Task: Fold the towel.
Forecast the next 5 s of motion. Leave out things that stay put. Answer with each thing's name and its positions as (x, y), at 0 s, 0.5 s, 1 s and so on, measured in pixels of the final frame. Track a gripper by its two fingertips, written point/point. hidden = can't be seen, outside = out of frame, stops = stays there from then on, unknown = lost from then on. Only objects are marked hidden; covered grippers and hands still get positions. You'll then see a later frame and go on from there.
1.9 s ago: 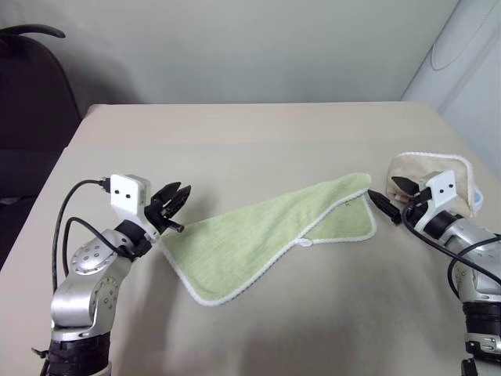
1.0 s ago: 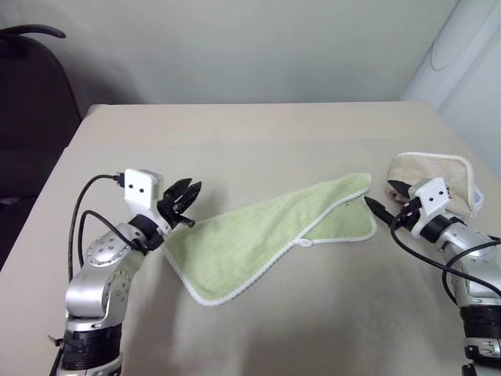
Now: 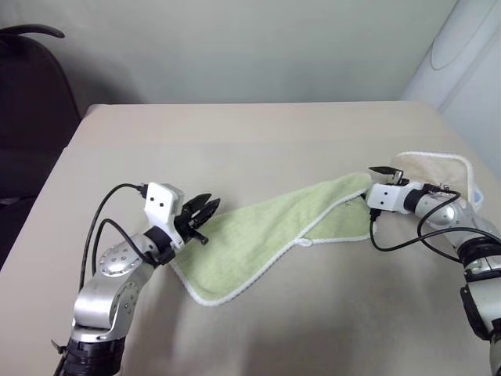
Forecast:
light green towel: (268, 233) (268, 233) (268, 233) (268, 233) (268, 232) (276, 207) (285, 116) (294, 188) (282, 211) (272, 161) (260, 121)
left gripper: (211, 194)/(221, 198) (211, 205)/(220, 210) (207, 260)/(206, 301) (218, 274)/(213, 311) (219, 282)/(217, 296) (205, 181)/(208, 185) (182, 72)/(185, 77) (194, 200)/(196, 204) (186, 225)/(189, 229) (166, 142)/(169, 147) (145, 87)/(148, 92)
right gripper: (361, 195)/(369, 168) (364, 190)/(365, 184) (360, 188)/(360, 181) (362, 190)/(362, 184) (364, 188)/(364, 182) (387, 163)/(388, 157) (429, 97)/(433, 90) (411, 190)/(413, 183) (400, 197)/(403, 191) (407, 137)/(410, 131) (419, 100)/(421, 94)

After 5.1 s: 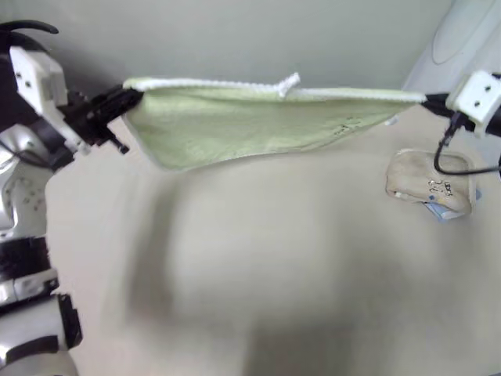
light green towel: (257, 120) (283, 214) (268, 211) (265, 207) (264, 207) (262, 207) (259, 207) (259, 206) (269, 206) (278, 206) (279, 207)
left gripper: (140, 89)/(143, 94) (174, 242)/(176, 247) (169, 207)/(171, 211) (170, 206)/(183, 217) (173, 190)/(194, 209) (189, 174)/(212, 201) (222, 190)/(239, 222) (226, 199)/(242, 231) (228, 199)/(245, 231) (230, 198)/(247, 230) (223, 207)/(243, 236)
right gripper: (421, 103)/(423, 96) (411, 212)/(414, 205) (377, 171)/(379, 165) (363, 176)/(370, 168) (366, 181)/(370, 172) (368, 189)/(364, 180) (357, 201)/(348, 183) (349, 197)/(344, 182) (336, 200)/(335, 190) (323, 204)/(326, 199) (312, 211)/(322, 189)

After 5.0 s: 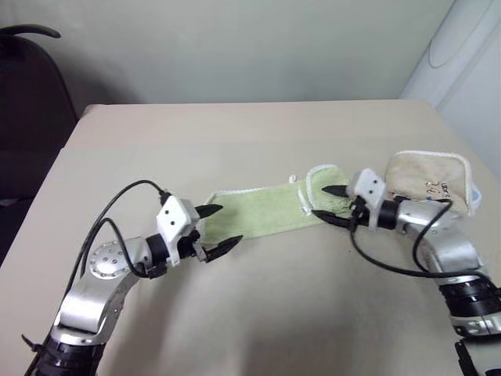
light green towel: (279, 207) (278, 207) (280, 208) (285, 209) (267, 205) (236, 198) (245, 197) (268, 198) (270, 199) stops
left gripper: (223, 207)/(243, 236) (201, 216)/(223, 222) (209, 223)/(224, 222) (221, 222)/(229, 216) (198, 210)/(203, 206) (154, 194)/(158, 190) (213, 192)/(217, 188) (297, 199)/(301, 197) (282, 199)/(286, 199) (267, 199)/(271, 201) (223, 180)/(226, 180)
right gripper: (312, 211)/(322, 189) (316, 203)/(320, 201) (315, 186)/(318, 184) (315, 167)/(317, 165) (317, 161)/(319, 159) (319, 161)/(322, 158) (329, 164)/(331, 161) (341, 167)/(344, 164) (318, 182)/(320, 179) (294, 196)/(296, 194) (309, 189)/(312, 186)

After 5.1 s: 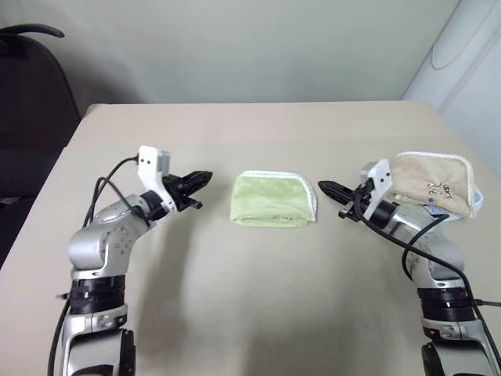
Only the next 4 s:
light green towel: (273, 200) (273, 200) (273, 200) (277, 198) (260, 189) (210, 169) (151, 173) (137, 182) (134, 184)
left gripper: (210, 173)/(213, 173) (218, 193)/(222, 191) (262, 224)/(269, 218) (269, 211)/(273, 206) (250, 195)/(253, 191) (195, 175)/(198, 170) (140, 183)/(143, 176) (128, 211)/(132, 204) (120, 237)/(124, 231)
right gripper: (318, 184)/(320, 182) (325, 184)/(327, 182) (328, 183)/(330, 181) (326, 175)/(328, 173) (328, 169)/(330, 167) (333, 168)/(335, 165) (330, 166)/(333, 163) (323, 166)/(326, 164) (326, 169)/(328, 167)

